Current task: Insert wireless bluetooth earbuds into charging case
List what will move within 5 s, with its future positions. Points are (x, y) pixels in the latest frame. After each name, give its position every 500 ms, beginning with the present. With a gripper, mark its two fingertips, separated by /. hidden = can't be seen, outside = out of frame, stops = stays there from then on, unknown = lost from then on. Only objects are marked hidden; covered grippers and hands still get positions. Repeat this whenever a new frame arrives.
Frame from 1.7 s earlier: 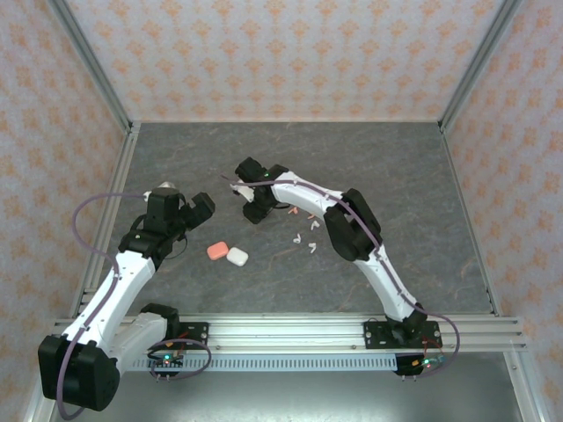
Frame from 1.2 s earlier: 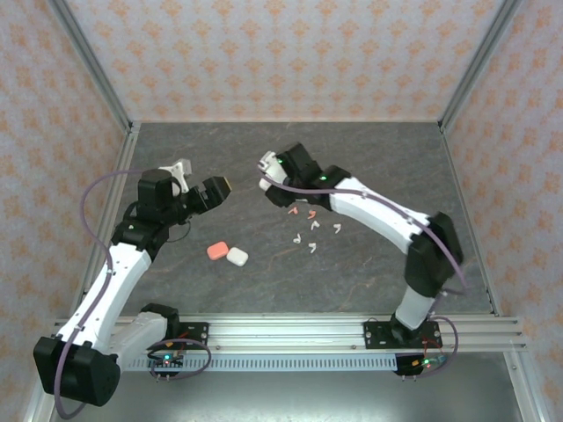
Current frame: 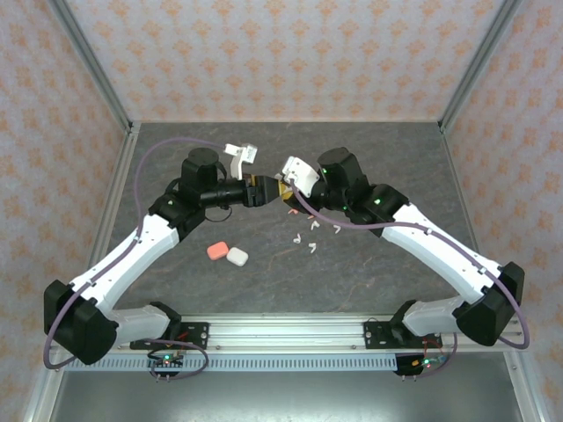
robot's left gripper: (276, 185)/(286, 187) (282, 186)/(286, 187) (279, 180)/(282, 181) (284, 180)/(287, 183) (286, 181)/(289, 184) (285, 179)/(288, 182) (287, 182)/(290, 184) (282, 185)/(285, 188) (274, 192)/(277, 195) stops
robot's right gripper: (286, 196)/(291, 181) (285, 198)/(292, 179) (292, 205)/(307, 172) (300, 190)/(317, 164) (295, 182)/(313, 159) (296, 179)/(314, 158) (294, 171)/(314, 152) (305, 174)/(327, 156) (310, 197)/(328, 192) (309, 221)/(323, 217) (309, 225)/(321, 222)

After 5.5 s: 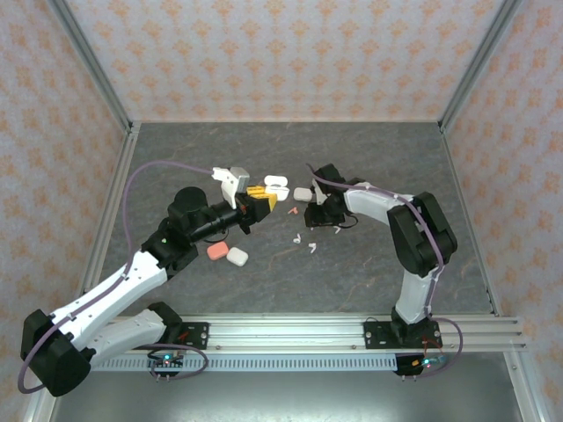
white earbud: (315, 225) (314, 224) (311, 216) (306, 192) (298, 179) (287, 182) (281, 184) (279, 186) (278, 189) (276, 189) (273, 188)
robot's right gripper: (309, 225)/(318, 222) (311, 224)/(315, 223) (311, 214)/(315, 212) (313, 178)/(317, 177) (300, 172)/(304, 169) (287, 176)/(290, 173) (283, 179)/(286, 176) (280, 183)/(283, 180) (276, 190)/(282, 183) (299, 170)/(316, 159) (325, 193)/(343, 191)

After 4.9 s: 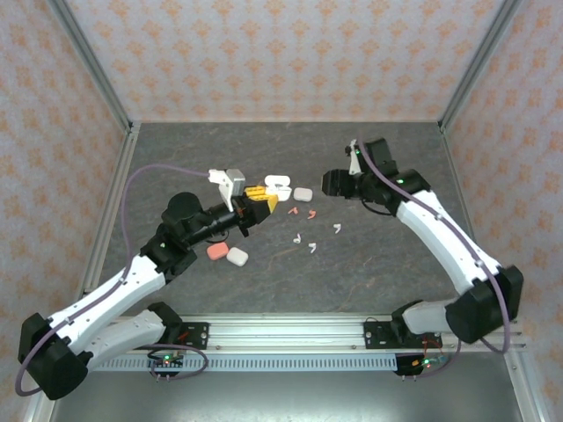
white earbud: (337, 228) (337, 228) (337, 228) (337, 228) (337, 224) (336, 215) hidden hidden hidden (293, 184) (291, 186)
robot's left gripper: (274, 194)/(277, 197) (270, 191)/(273, 194) (271, 191)/(274, 195) (272, 192)/(274, 196) (272, 192)/(274, 196) (274, 193)/(276, 196) (282, 195)/(284, 198) stops
robot's right gripper: (325, 186)/(344, 184) (330, 225)/(345, 224) (331, 228)/(344, 226) (331, 227)/(341, 226) (332, 226)/(339, 225) (332, 202)/(339, 201) (318, 180)/(325, 176) (302, 176)/(309, 171) (296, 178)/(302, 172) (294, 182)/(300, 177) (292, 186)/(298, 180)

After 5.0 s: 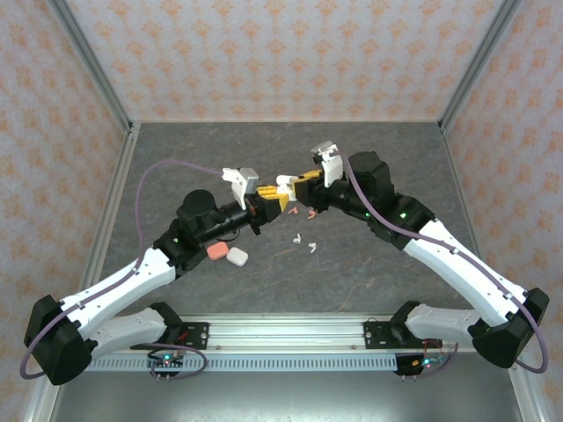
white earbud charging case: (287, 188) (287, 187) (287, 187) (286, 185) (285, 184) (285, 184) (286, 186) (285, 186) (278, 179) (276, 179) (280, 188)
robot's left gripper: (284, 192)/(287, 196) (284, 192)/(287, 195) (284, 191)/(287, 194) (283, 189)/(286, 192) (282, 188)/(285, 192) (282, 187)/(285, 191) (282, 188)/(285, 191) (281, 188)/(284, 191) (279, 182)/(283, 183) (273, 175)/(277, 176) (282, 190)/(286, 190)
robot's right gripper: (292, 186)/(298, 180) (290, 187)/(297, 180) (288, 188)/(297, 179) (288, 182)/(307, 165) (282, 189)/(299, 172) (278, 192)/(290, 174) (284, 195)/(295, 174) (305, 176)/(333, 161) (322, 193)/(354, 181) (326, 211)/(357, 200) (324, 212)/(355, 202)

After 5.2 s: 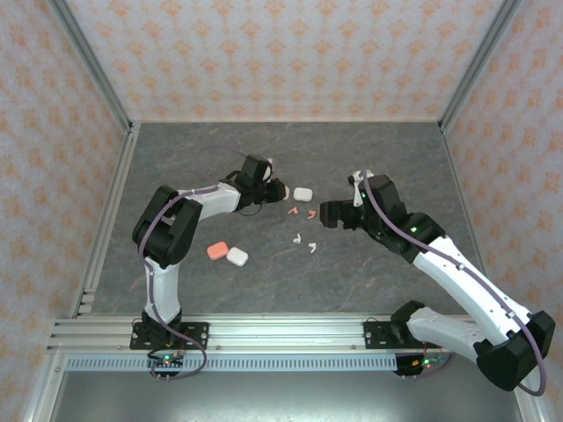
white earbud charging case: (238, 257) (238, 257) (238, 257) (238, 257) (238, 257) hidden hidden hidden hidden (273, 193) (264, 199)
robot's left gripper: (282, 191)/(286, 191) (276, 191)/(287, 190) (267, 185)/(282, 183) (217, 178)/(238, 170) (180, 196)/(197, 179) (177, 204)/(194, 186) (176, 202)/(193, 185) (176, 204)/(193, 186) (202, 200)/(217, 188) (230, 194)/(243, 191) (258, 195)/(267, 196)
robot's right gripper: (324, 212)/(354, 202) (323, 213)/(353, 203) (320, 216)/(350, 206) (275, 244)/(299, 226) (242, 271)/(260, 245) (236, 272)/(249, 248) (234, 270)/(245, 252) (239, 265)/(246, 255) (262, 234)/(269, 224) (275, 208)/(282, 198) (276, 200)/(282, 189)

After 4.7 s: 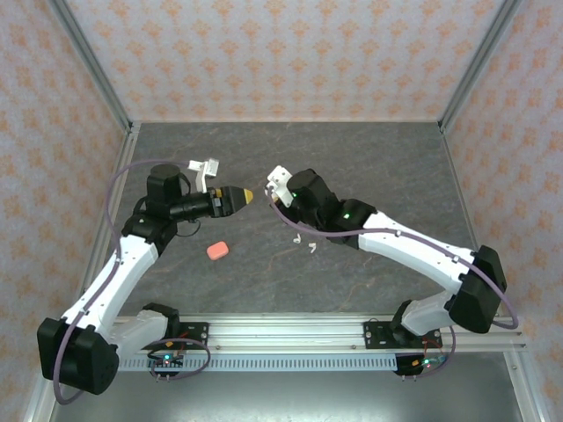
white earbud charging case: (273, 193) (259, 203) (238, 189) (235, 187) (235, 187) (235, 187) (239, 201) (243, 219) (245, 226) stops
robot's left gripper: (241, 196)/(253, 196) (265, 194)/(273, 196) (257, 197)/(267, 199) (219, 191)/(237, 188) (214, 179)/(236, 177) (228, 178)/(244, 178) (233, 182)/(243, 183) (241, 211)/(251, 212) (234, 206)/(250, 205) (189, 209)/(208, 198) (184, 215)/(203, 203)
robot's right gripper: (275, 201)/(282, 190) (276, 204)/(283, 193) (277, 207)/(285, 195) (280, 209)/(295, 191) (283, 212)/(307, 188) (287, 215)/(311, 191) (288, 217)/(312, 193) (288, 217)/(312, 194) (279, 228)/(303, 209) (248, 231)/(270, 215) (233, 236)/(253, 218)

